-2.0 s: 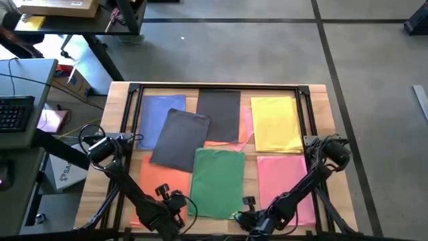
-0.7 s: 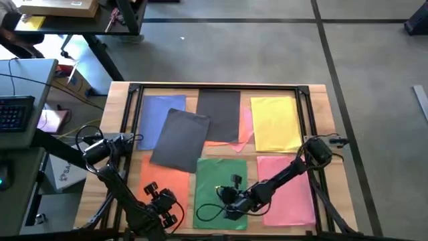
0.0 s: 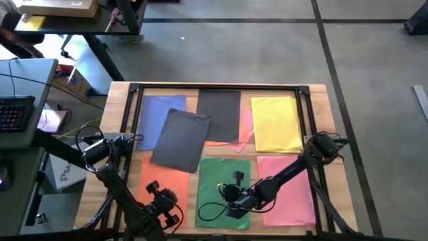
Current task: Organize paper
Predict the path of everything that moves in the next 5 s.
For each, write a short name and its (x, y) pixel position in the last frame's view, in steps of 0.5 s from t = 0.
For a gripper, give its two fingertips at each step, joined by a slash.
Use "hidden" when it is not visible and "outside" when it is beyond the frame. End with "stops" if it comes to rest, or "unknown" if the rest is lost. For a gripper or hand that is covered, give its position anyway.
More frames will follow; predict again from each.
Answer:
black paper sheet: (218, 116) (218, 116) (218, 116) (218, 116) (218, 116) (218, 116) (218, 117) (219, 119) (219, 120) (223, 119) (232, 126)
left gripper: (171, 197)/(169, 200) (171, 184)/(163, 184) (172, 177)/(160, 175) (175, 174)/(162, 171) (182, 160)/(169, 157) (187, 147)/(175, 145) (187, 149)/(175, 147) (188, 150)/(175, 148) (188, 150)/(176, 148) (199, 148)/(188, 148) (216, 146)/(209, 145)
right gripper: (220, 189)/(222, 187) (218, 187)/(220, 184) (218, 183)/(220, 180) (227, 167)/(230, 163) (237, 145)/(239, 138) (234, 142)/(236, 134) (231, 139)/(233, 133) (230, 139)/(232, 136) (229, 140)/(230, 137) (235, 137)/(236, 134) (241, 141)/(243, 138)

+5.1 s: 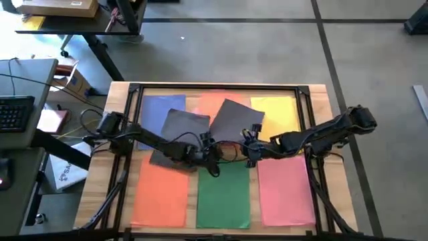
black paper sheet: (234, 127) (237, 132) (226, 125) (187, 133) (184, 134) (182, 135) (179, 137) stops
left gripper: (220, 145)/(214, 144) (218, 145)/(216, 143) (213, 137)/(211, 136) (179, 151)/(177, 151) (175, 154)/(172, 154) (170, 158)/(168, 158) (166, 161)/(163, 161) (167, 160)/(164, 160) (168, 161)/(165, 161) (169, 163)/(166, 163) (171, 166)/(166, 166)
right gripper: (242, 143)/(244, 139) (241, 155)/(247, 146) (248, 161)/(260, 157) (249, 164)/(261, 160) (249, 164)/(261, 160) (248, 164)/(261, 160) (248, 164)/(261, 160) (248, 164)/(261, 160) (248, 164)/(261, 160) (248, 164)/(260, 160) (246, 163)/(258, 158)

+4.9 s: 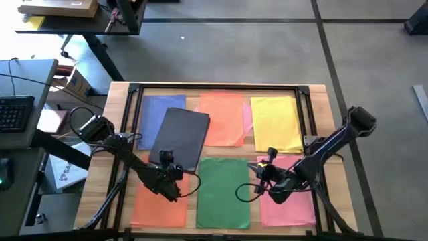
orange paper sheet: (221, 119) (221, 119) (221, 119) (221, 118) (218, 121) (219, 129) (223, 132) (225, 133) (223, 132) (196, 151) (168, 174)
left gripper: (170, 165)/(166, 165) (175, 168)/(168, 167) (180, 170)/(169, 169) (183, 171)/(171, 171) (188, 169)/(176, 169) (201, 161)/(190, 161) (214, 152)/(206, 151) (219, 147)/(214, 146) (213, 141)/(211, 140) (185, 165)/(183, 164) (158, 190)/(155, 189)
right gripper: (247, 164)/(260, 160) (239, 157)/(249, 151) (231, 150)/(237, 142) (227, 143)/(230, 137) (229, 142)/(230, 139) (233, 145)/(234, 143) (237, 146)/(238, 144) (238, 150)/(240, 145) (242, 159)/(246, 151) (247, 168)/(254, 160) (246, 167)/(255, 161)

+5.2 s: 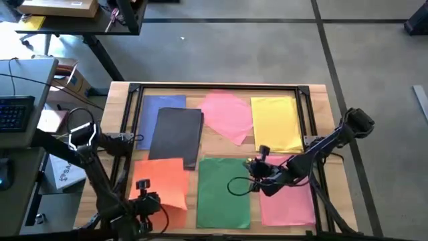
left gripper: (148, 199)/(145, 199) (149, 210)/(146, 210) (150, 215)/(147, 215) (149, 218)/(146, 218) (152, 212)/(146, 212) (169, 195)/(154, 193) (185, 163)/(173, 157) (208, 129)/(204, 117) (219, 129)/(216, 120) (220, 139)/(218, 133) (218, 139)/(217, 134)
right gripper: (243, 164)/(253, 159) (241, 163)/(251, 157) (239, 161)/(248, 154) (237, 155)/(242, 147) (237, 148)/(241, 139) (236, 142)/(239, 135) (234, 135)/(235, 133) (231, 133)/(233, 130) (230, 132)/(231, 129) (230, 133)/(231, 129) (229, 131)/(232, 124)

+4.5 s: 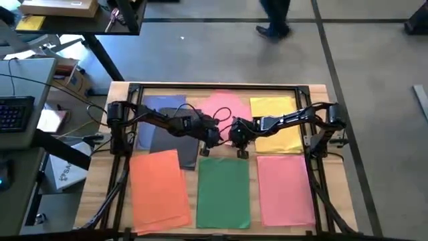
pink paper sheet: (224, 116) (225, 117) (225, 118) (226, 119) (227, 120) (227, 121) (227, 121) (226, 121) (220, 128) (219, 141) (233, 159)
left gripper: (220, 139)/(218, 133) (218, 139)/(217, 134) (217, 139)/(216, 136) (217, 140)/(215, 137) (217, 141)/(215, 138) (217, 141)/(215, 139) (217, 141)/(215, 139) (215, 140)/(213, 138) (209, 144)/(208, 142) (204, 157)/(203, 155) (215, 173)/(214, 171)
right gripper: (230, 133)/(231, 129) (229, 131)/(232, 124) (229, 130)/(233, 120) (229, 135)/(233, 124) (228, 141)/(232, 131) (227, 147)/(230, 137) (226, 148)/(228, 141) (228, 147)/(230, 143) (238, 149)/(240, 146) (242, 158)/(244, 155) (252, 177)/(254, 174)

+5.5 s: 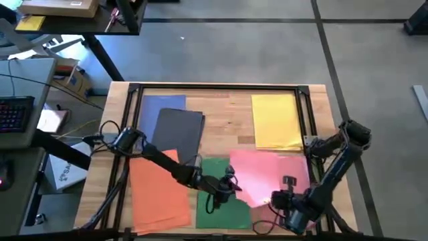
pink paper sheet: (255, 177) (269, 179) (280, 185) (282, 186) (284, 188) stops
left gripper: (237, 189)/(235, 187) (244, 191)/(243, 189) (256, 199)/(255, 197) (260, 201)/(258, 199) (263, 202)/(262, 200) (266, 204)/(264, 202) (266, 207)/(266, 202) (264, 210)/(267, 201) stops
right gripper: (271, 200)/(273, 197) (284, 206)/(286, 203) (294, 214)/(296, 211) (299, 215)/(301, 213) (304, 217)/(306, 214) stops

